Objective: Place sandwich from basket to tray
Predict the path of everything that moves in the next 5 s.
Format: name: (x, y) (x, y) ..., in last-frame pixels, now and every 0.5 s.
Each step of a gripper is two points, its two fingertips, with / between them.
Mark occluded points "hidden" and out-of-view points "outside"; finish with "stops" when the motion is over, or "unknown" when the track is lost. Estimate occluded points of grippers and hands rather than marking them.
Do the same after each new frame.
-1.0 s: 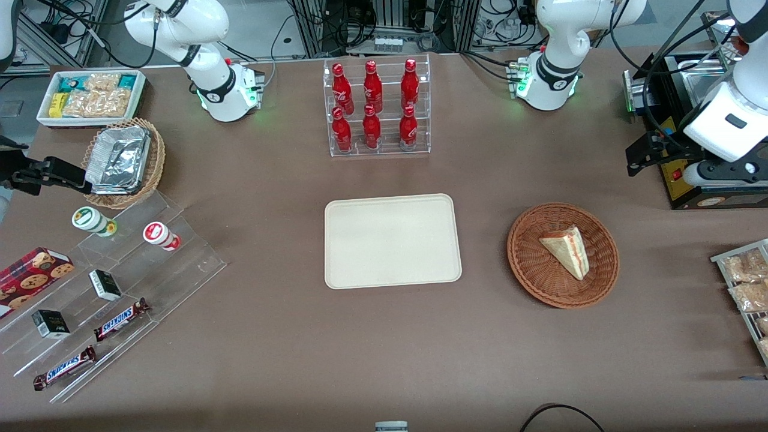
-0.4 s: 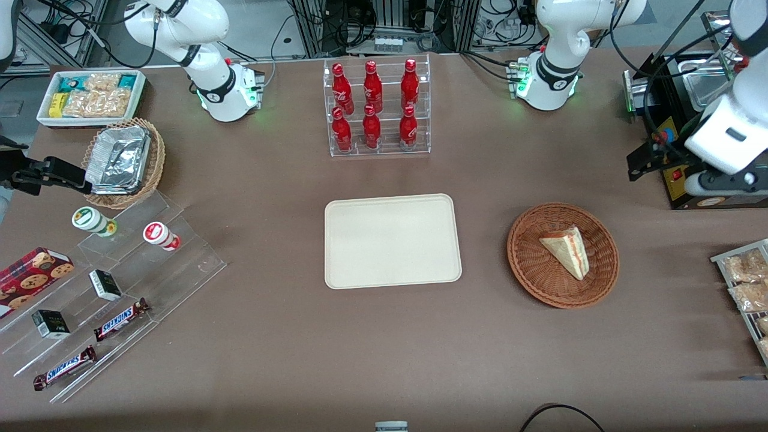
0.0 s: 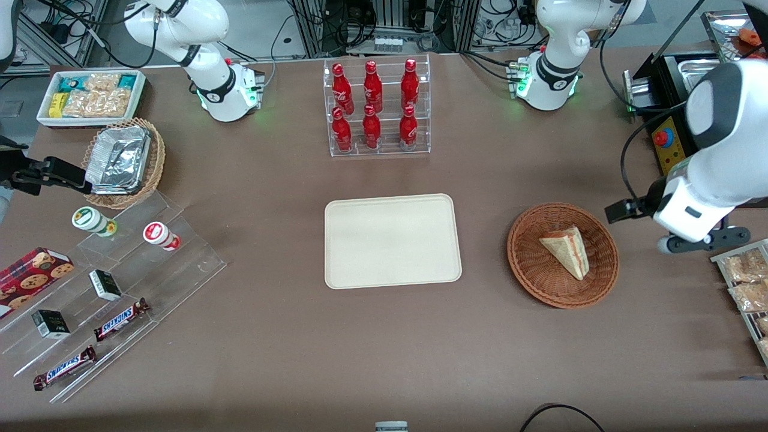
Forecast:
triangular sandwich: (568, 251) (568, 251) (568, 251) (568, 251) (568, 251) (567, 255) (566, 255) (524, 245) (454, 238) (414, 239) (392, 238)
gripper: (611, 218)/(654, 211) (589, 244)/(619, 225) (573, 245)/(598, 226) (564, 247)/(587, 228) (559, 251)/(581, 233) (559, 250)/(572, 240) (569, 248)/(576, 244) (518, 231)/(525, 228) (446, 222)/(453, 221) (399, 224)/(406, 224) (388, 225)/(394, 225)

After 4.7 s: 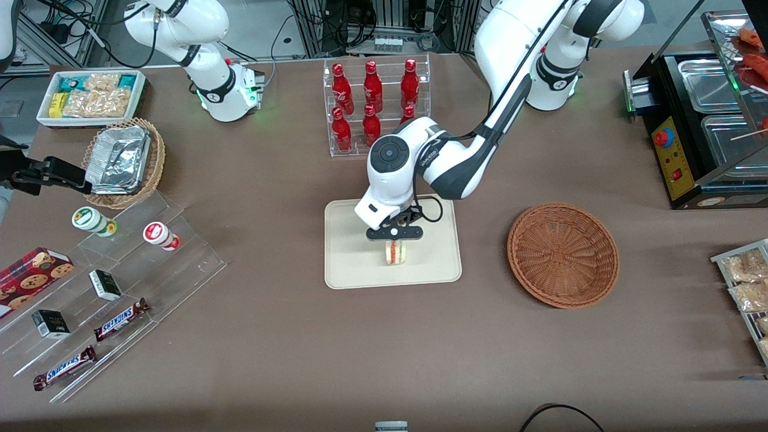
gripper: (392, 226)/(399, 226) (388, 224)/(394, 224) (389, 223)/(395, 222) (378, 225)/(403, 222) (391, 221)/(426, 211) (456, 207)/(493, 189) (549, 189)/(592, 174) (610, 167)/(657, 160) (631, 153)/(679, 149) (617, 161)/(666, 160) (623, 156)/(675, 160)

